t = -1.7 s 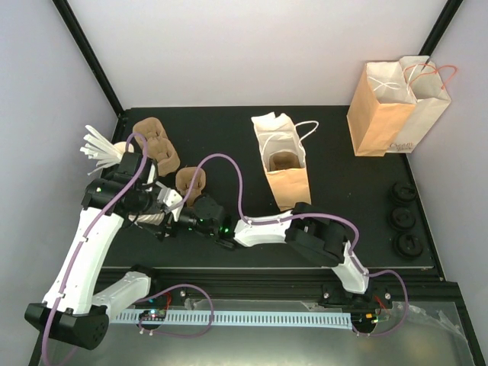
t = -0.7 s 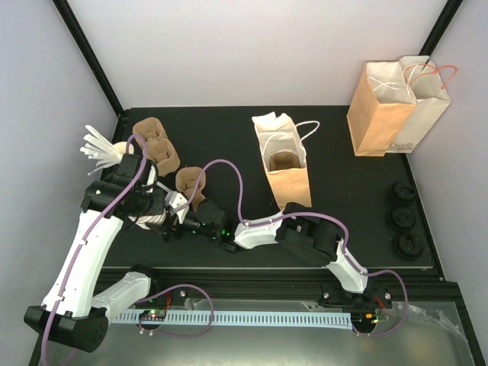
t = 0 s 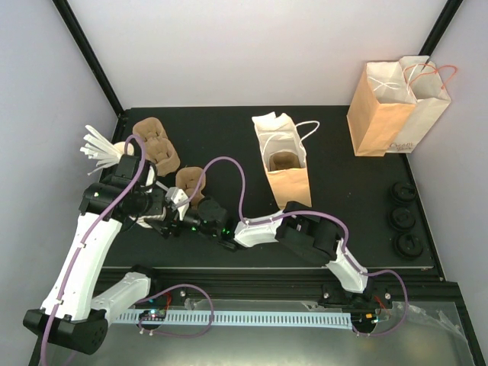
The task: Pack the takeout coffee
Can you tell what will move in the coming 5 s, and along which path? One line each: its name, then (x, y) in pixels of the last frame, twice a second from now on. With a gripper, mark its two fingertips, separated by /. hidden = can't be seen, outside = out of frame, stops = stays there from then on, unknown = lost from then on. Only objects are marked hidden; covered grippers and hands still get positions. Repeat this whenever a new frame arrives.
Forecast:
black paper coffee cup: (149, 213) (148, 206) (147, 199) (140, 183) (131, 165) (186, 182) (226, 209) (245, 225) (255, 230) (266, 231) (270, 230)
open brown paper bag with white handles: (282, 162) (282, 162) (282, 162) (282, 162) (282, 162) (282, 162) (282, 162) (282, 162) (282, 161) (278, 150) (275, 143)
robot's left gripper: (154, 203)/(154, 203) (151, 205)/(152, 205) (148, 199)/(149, 199) (129, 174)/(130, 174) (121, 164)/(121, 164) (192, 173)/(192, 173) (231, 204)/(232, 204) (251, 218)/(252, 219) (259, 228)/(260, 229) (268, 229)/(268, 229) (270, 226)/(271, 226)
robot's right gripper: (146, 219)/(158, 197) (145, 220)/(155, 201) (154, 227)/(163, 210) (156, 231)/(167, 211) (160, 212)/(175, 182) (213, 231)/(235, 214) (257, 250)/(269, 243) (289, 234)/(289, 234) (289, 213)/(289, 213) (280, 198)/(280, 198) (282, 192)/(285, 194)

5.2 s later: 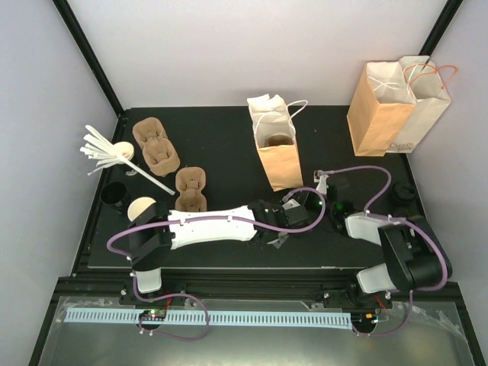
black paper coffee cup: (273, 229) (264, 223) (260, 220) stops
robot's left gripper: (271, 223)/(274, 226) (265, 210)/(283, 225) (220, 192)/(248, 206) (207, 199)/(234, 211) stops
robot's right gripper: (290, 192)/(295, 194) (314, 181)/(338, 191) (354, 184)/(378, 201) (393, 179)/(411, 204) (398, 177)/(414, 200) (395, 179)/(409, 202) (399, 177)/(411, 199) stops

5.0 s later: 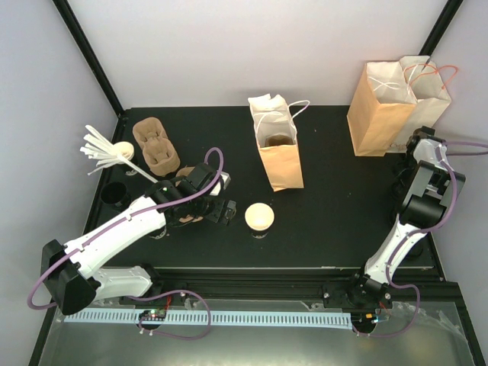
black plastic cup lid: (403, 191) (402, 189) (392, 181) (349, 191) (341, 186) (342, 187) stops
black plastic cup lid: (403, 192) (402, 190) (396, 181) (371, 180) stops
robot's right gripper: (400, 180)/(410, 199) (399, 183)/(409, 200) (394, 165)/(406, 184) (383, 170)/(398, 188) (345, 176)/(368, 191) (332, 181)/(357, 191) (331, 179)/(353, 187) (330, 180)/(352, 189) (330, 183)/(352, 193) stops

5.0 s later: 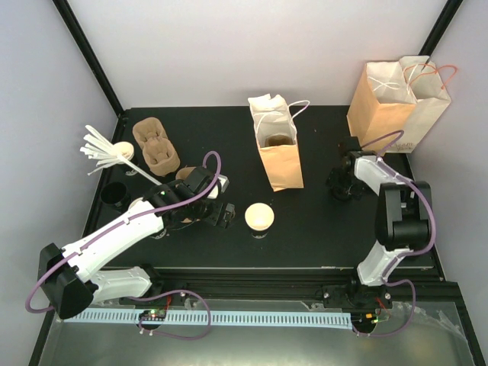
black plastic cup lid: (342, 191) (312, 202) (270, 214) (259, 215) (258, 216) stops
robot's left gripper: (207, 205)/(233, 215) (205, 204)/(231, 214) (202, 209)/(226, 212) (215, 216)/(234, 215) (226, 219)/(238, 217) (232, 224)/(237, 222) (238, 226)/(241, 224) (239, 223)/(242, 222) stops
robot's right gripper: (332, 186)/(351, 195) (303, 197)/(325, 199) (257, 218)/(277, 210) (252, 217)/(271, 207) (252, 220)/(271, 210) (248, 221)/(267, 210) (248, 221)/(267, 210) (247, 222)/(266, 211) stops

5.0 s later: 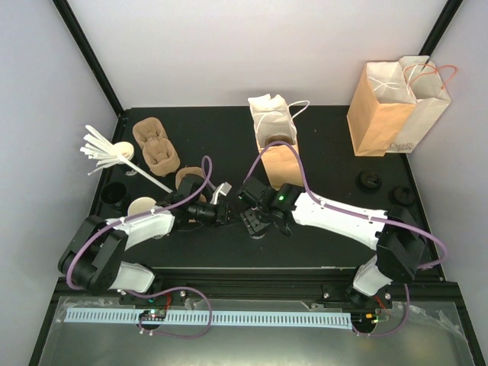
robot's left gripper: (242, 221)/(245, 220) (242, 221)/(245, 219) (232, 215)/(240, 212) (229, 213)/(238, 210) (240, 219)/(249, 217) (242, 217)/(252, 217) (239, 214)/(252, 214) (237, 202)/(253, 202) (235, 207)/(245, 208) (232, 219)/(241, 218) (237, 217)/(243, 216)
robot's right gripper: (247, 224)/(265, 214) (248, 225)/(266, 214) (242, 227)/(258, 212) (239, 230)/(252, 211) (241, 230)/(257, 209) (242, 223)/(261, 204) (250, 227)/(273, 213) (255, 221)/(280, 212) (262, 233)/(278, 231) (262, 233)/(267, 233) (263, 231)/(270, 233)

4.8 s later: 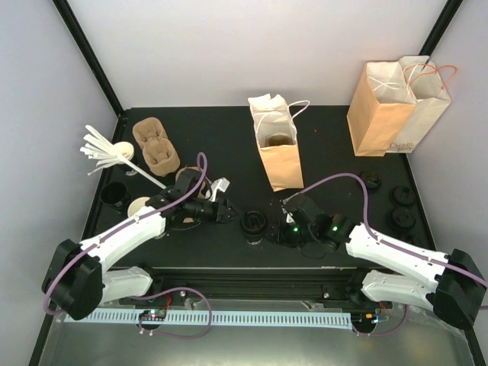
robot's left gripper: (235, 216)/(243, 215) (237, 220)/(241, 219) (239, 223)/(243, 223) (248, 237)/(252, 237) (242, 233)/(248, 233) (237, 220)/(240, 220) (238, 221)/(241, 221) (240, 222)/(242, 222) (241, 223)/(241, 223) (241, 220)/(243, 219) (237, 213)/(245, 212)
robot's right gripper: (264, 235)/(270, 236) (267, 225)/(273, 227) (267, 220)/(274, 222) (261, 208)/(267, 209) (265, 207)/(273, 208) (269, 214)/(275, 214) (267, 220)/(270, 220) (268, 221)/(269, 221) (267, 222)/(268, 222) (269, 215)/(272, 216) (267, 209)/(280, 206)

